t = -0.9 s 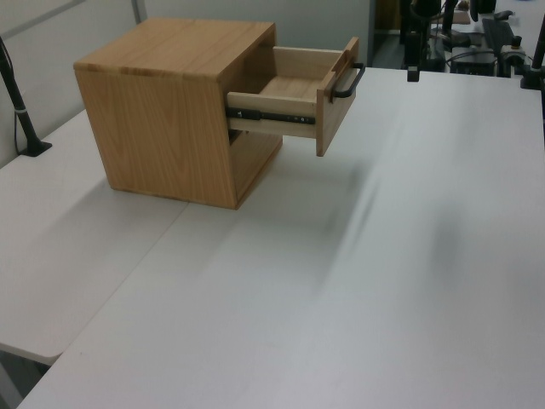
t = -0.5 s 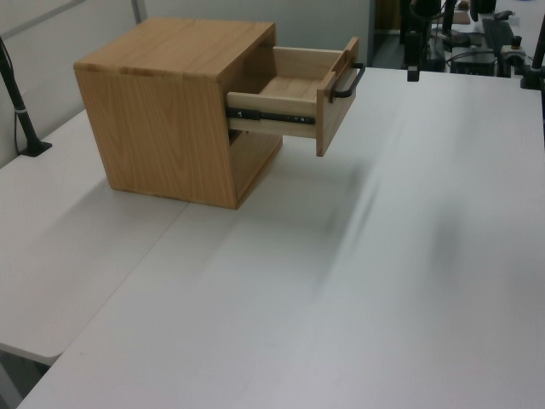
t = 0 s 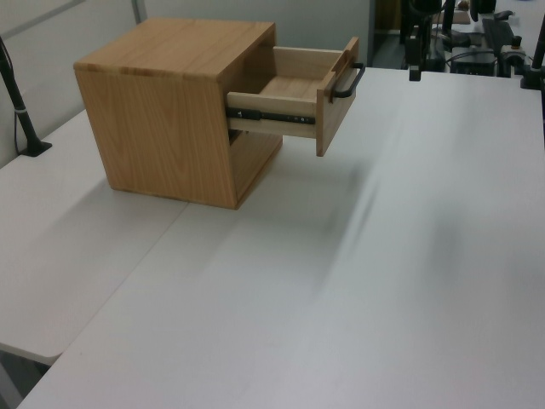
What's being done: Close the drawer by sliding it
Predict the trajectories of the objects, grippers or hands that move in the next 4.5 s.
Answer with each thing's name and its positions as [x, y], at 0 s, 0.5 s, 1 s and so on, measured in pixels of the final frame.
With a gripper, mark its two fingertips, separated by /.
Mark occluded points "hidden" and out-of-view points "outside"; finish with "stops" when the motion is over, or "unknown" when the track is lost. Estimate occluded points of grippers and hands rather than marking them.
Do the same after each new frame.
wooden drawer with black handle: [295, 95] [295, 95] [286, 94] [257, 91] [222, 87] [210, 86] stops
gripper: [419, 70]/[414, 80] [405, 78]/[405, 78] [365, 102]/[365, 102] [318, 94]/[317, 95] [277, 91]/[276, 92] [264, 88]/[263, 88] [276, 93]/[275, 93] [332, 98]/[332, 99] [401, 80]/[400, 82] [423, 63]/[416, 75]

